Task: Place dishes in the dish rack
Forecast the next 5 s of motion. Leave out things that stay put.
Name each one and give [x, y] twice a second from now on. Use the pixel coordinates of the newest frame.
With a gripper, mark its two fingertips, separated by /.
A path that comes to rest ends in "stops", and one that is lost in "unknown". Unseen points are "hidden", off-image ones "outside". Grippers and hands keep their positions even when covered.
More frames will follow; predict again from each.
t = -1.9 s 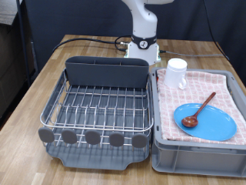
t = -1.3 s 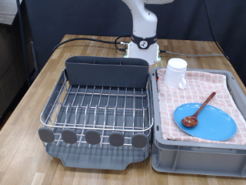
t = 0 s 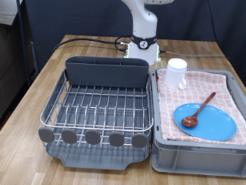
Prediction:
gripper: outside [208, 2]/[241, 5] [210, 14]/[242, 19] [212, 37]/[242, 44] [206, 58]/[235, 66] [202, 75]/[230, 82] [201, 86]/[229, 93] [202, 91]/[230, 97] [196, 105]/[223, 113] [194, 107]/[220, 115] [190, 107]/[217, 116]

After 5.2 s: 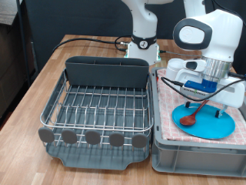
brown wooden spoon: [196, 113] [196, 113] [201, 114] [205, 109] [211, 97] [204, 84] [185, 73] [170, 60] [161, 54] [151, 50] [141, 46]
gripper: [189, 108]/[214, 116] [192, 109]/[210, 114] [199, 111]/[204, 113] [205, 109]/[208, 110] [211, 96]/[214, 96] [209, 85]/[212, 86] [187, 73]/[189, 74] [175, 60]/[176, 61] [163, 51]/[163, 52] [150, 42]/[150, 43] [139, 42]/[139, 43]

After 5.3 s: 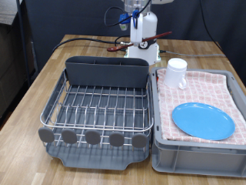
brown wooden spoon: [135, 43] [131, 48] [126, 54] [120, 62] [116, 67] stops
gripper: [136, 44]/[136, 45] [132, 48]/[132, 49] [125, 56]/[125, 57] [122, 58]/[122, 60] [122, 47]/[121, 57] [136, 34]/[140, 44] [151, 33]/[166, 43] [160, 38]/[179, 46] [178, 51]/[201, 58] [178, 54]/[202, 62] [180, 65]/[204, 71]

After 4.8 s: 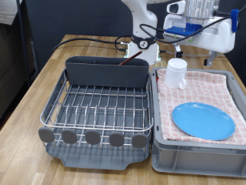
blue plate: [203, 121] [203, 121] [203, 121] [203, 121] [203, 121] [203, 121] [203, 121] [203, 121] [203, 121] [205, 122] [210, 123]
gripper: [180, 58]/[204, 65] [176, 76]/[200, 79] [173, 87]/[197, 88] [177, 90]/[202, 90] [178, 96]/[203, 96] [176, 99]/[200, 101] [176, 100]/[199, 103] [175, 102]/[198, 105] [176, 105]/[199, 108] [176, 107]/[200, 110] [183, 109]/[193, 110]

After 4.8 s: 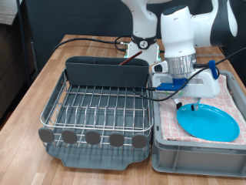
blue plate: [208, 123] [213, 123] [212, 123] [208, 119] [202, 115] [192, 100] [175, 80] [148, 69] [123, 58] [104, 54] [87, 49]
gripper: [179, 108]/[195, 110] [187, 109]/[188, 109] [186, 109]/[187, 109] [184, 105]/[185, 105] [182, 96]/[182, 96] [175, 79]/[176, 79] [164, 56]/[165, 57] [150, 48]/[150, 48] [110, 30]/[111, 30] [97, 26]/[97, 26] [79, 18]/[80, 19]

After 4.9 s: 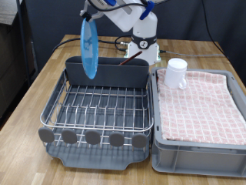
blue plate: [89, 48] [77, 54] [69, 65] [68, 76] [69, 84] [70, 89] [71, 93] [66, 96] [65, 97] stops
gripper: [83, 18]/[84, 19] [68, 23]/[68, 24] [62, 37]/[62, 38] [61, 50]/[62, 50] [63, 59]/[64, 60] [65, 66]/[66, 66] [67, 69]/[68, 69] [64, 67]/[72, 72] [61, 59]/[82, 71] [63, 41]/[92, 52] [68, 33]/[100, 43]

